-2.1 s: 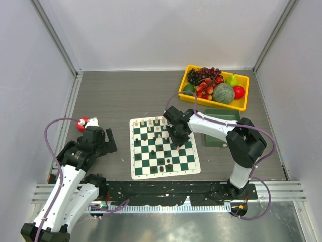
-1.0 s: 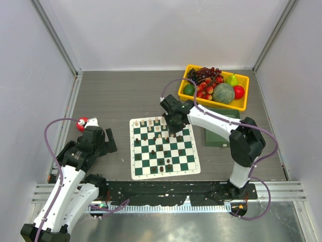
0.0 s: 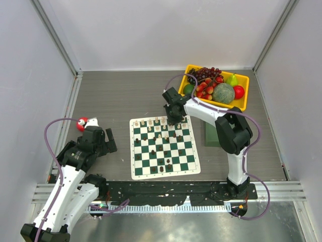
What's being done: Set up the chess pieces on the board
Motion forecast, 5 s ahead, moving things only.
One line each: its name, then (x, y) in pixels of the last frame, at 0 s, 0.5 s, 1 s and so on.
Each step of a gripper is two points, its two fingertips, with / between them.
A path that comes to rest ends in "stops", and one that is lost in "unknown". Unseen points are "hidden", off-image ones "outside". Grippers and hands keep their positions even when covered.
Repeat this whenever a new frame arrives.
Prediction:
cream chess pawn: (166, 138) (166, 138) (166, 138) (166, 138) (166, 138) (166, 138) (166, 138) (165, 135) (156, 128) (144, 127) (144, 129)
right gripper: (170, 126)/(173, 125) (169, 125)/(173, 124) (166, 126)/(174, 124) (164, 133)/(171, 131) (164, 135)/(171, 134) (165, 136)/(170, 135) (165, 137)/(169, 135) (164, 134)/(167, 133) (155, 128)/(159, 126) (142, 127)/(146, 125) (142, 129)/(146, 128)

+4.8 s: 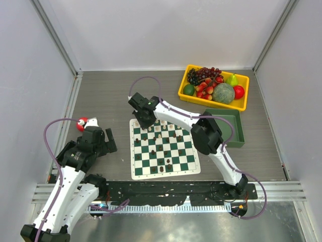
cream chess pawn: (159, 136) (159, 136) (159, 136) (159, 136) (159, 136) (159, 136) (159, 136) (159, 136) (159, 134) (142, 123) (137, 131)
right gripper: (142, 129)/(146, 128) (142, 130)/(145, 128) (140, 130)/(147, 128) (148, 128)/(155, 125) (153, 132)/(160, 129) (156, 134)/(162, 133) (158, 135)/(162, 134) (158, 135)/(162, 134) (157, 133)/(161, 132) (141, 122)/(144, 121) (135, 131)/(138, 129)

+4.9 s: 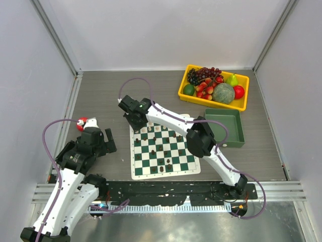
right gripper: (135, 131)/(138, 129) (135, 131)/(139, 129) (135, 131)/(139, 129) (136, 131)/(140, 129) (140, 128)/(146, 126) (144, 125)/(151, 123) (163, 134)/(171, 132) (177, 141)/(185, 139) (176, 141)/(184, 140) (171, 142)/(178, 140) (163, 145)/(170, 142)

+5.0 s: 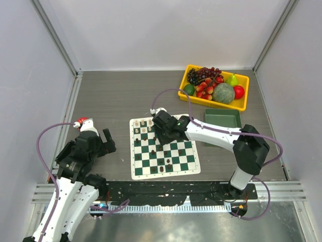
dark chess bishop: (153, 152) (153, 152) (153, 152) (153, 152) (153, 152) hidden hidden (178, 166) stops
right gripper: (162, 145)/(169, 143) (152, 153)/(158, 150) (151, 154)/(157, 151) (151, 153)/(156, 151) (152, 152)/(155, 150) (161, 149)/(165, 148) (181, 164)/(185, 163) (177, 166)/(180, 166) (176, 168)/(180, 167) (174, 164)/(181, 162) (177, 142)/(184, 141)

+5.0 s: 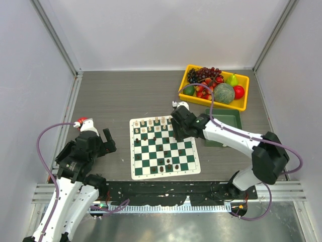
dark chess knight: hidden (180, 138) (180, 138) (180, 138) hidden hidden hidden hidden hidden (184, 166) (184, 166)
right gripper: (178, 140)/(185, 139) (176, 138)/(183, 137) (177, 137)/(182, 136) (178, 138)/(182, 137) (182, 140)/(186, 139) (187, 158)/(191, 157) (185, 166)/(189, 166) (183, 167)/(187, 167) (180, 166)/(186, 166) (174, 160)/(182, 161) (167, 146)/(175, 147)

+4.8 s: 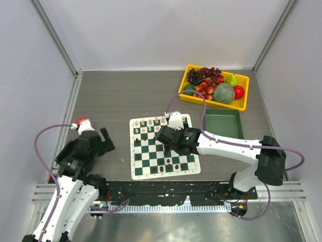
right gripper: (166, 150)/(174, 152) (170, 137)/(178, 137) (170, 137)/(177, 135) (168, 140)/(175, 138) (159, 146)/(166, 143) (157, 148)/(163, 145) (158, 148)/(163, 146) (158, 148)/(162, 147) (159, 148)/(163, 146) (177, 156)/(180, 155) (190, 164)/(194, 164)

